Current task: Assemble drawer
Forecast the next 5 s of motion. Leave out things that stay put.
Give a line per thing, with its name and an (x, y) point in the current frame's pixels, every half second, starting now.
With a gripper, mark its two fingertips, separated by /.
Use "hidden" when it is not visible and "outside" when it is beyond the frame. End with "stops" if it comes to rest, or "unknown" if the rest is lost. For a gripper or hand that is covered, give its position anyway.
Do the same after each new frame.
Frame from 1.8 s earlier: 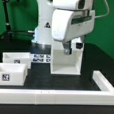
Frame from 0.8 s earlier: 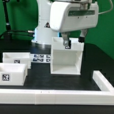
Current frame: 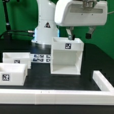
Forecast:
white drawer housing: (67, 56) (67, 56) (67, 56) (67, 56) (67, 56) (67, 56) (67, 60) (66, 66) (66, 65) (67, 64) (68, 63)
gripper: (73, 39)/(87, 38) (72, 37)/(89, 38) (72, 43)/(88, 43) (74, 45)/(86, 46) (80, 46)/(81, 46) (80, 46)/(81, 46) (80, 48)/(81, 48) (81, 53)/(82, 53) (82, 53)/(83, 53) (80, 54)/(81, 54) (83, 54)/(84, 54)

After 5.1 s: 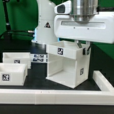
white drawer housing: (69, 63) (73, 63) (77, 64) (82, 66) (84, 69) (86, 69) (89, 69) (90, 70) (91, 71) (90, 72) (90, 72)
gripper: (83, 54)/(84, 54) (83, 56)/(83, 56) (83, 56)/(84, 56) (88, 60)/(89, 60) (91, 61)/(92, 62) (94, 61)/(94, 61) (95, 62)/(96, 63) (97, 64)/(97, 64) (97, 64)/(98, 65) (98, 65)/(98, 65) (95, 62)/(102, 68)

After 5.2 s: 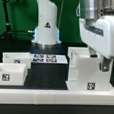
gripper: (95, 61)/(104, 69) (93, 50)/(106, 55) (89, 44)/(104, 48) (74, 42)/(96, 43) (58, 43)/(80, 42) (54, 43)/(75, 42) (37, 46)/(58, 47) (28, 57)/(48, 58) (28, 57)/(48, 57) (13, 61)/(34, 61) (12, 68)/(32, 68)

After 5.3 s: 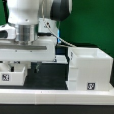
white drawer with knob: (10, 74) (10, 74) (10, 74) (10, 74) (13, 71) (16, 69) (21, 71) (26, 74) (32, 75) (35, 75) (37, 75)
gripper: (13, 72)/(33, 72) (15, 74)/(34, 74) (20, 74)/(29, 74) (24, 74)/(25, 74) (25, 73)/(26, 73) (29, 67)/(30, 67) (30, 69)/(31, 69) (30, 69)/(30, 69) (29, 70)/(30, 70) (29, 70)/(29, 70) (31, 71)/(31, 71)

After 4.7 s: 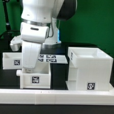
white drawer with knob: (36, 75) (37, 75) (45, 78) (50, 80) (52, 81) (54, 83) (56, 83) (60, 83) (60, 83) (61, 84) (61, 84)
gripper: (30, 71)/(30, 70) (31, 72)/(31, 71) (39, 75)/(39, 74) (39, 76)/(39, 76) (43, 78)/(43, 77) (44, 78)/(44, 78) (48, 78)/(48, 78) (49, 79)/(49, 78) (51, 79)/(51, 78) (50, 79)/(50, 78) (51, 79)/(51, 79)

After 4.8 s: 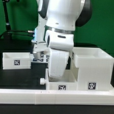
white drawer with knob: (61, 84) (62, 84) (62, 84) (63, 84) stops
gripper: (51, 79)/(51, 78) (51, 79)/(51, 79) (51, 79)/(51, 79) (52, 79)/(52, 79) (54, 80)/(54, 79) (54, 79)/(54, 79) (54, 81)/(54, 77) (54, 75)/(54, 68) (39, 68)/(40, 60) (30, 71)/(30, 63) (24, 79)/(21, 69)

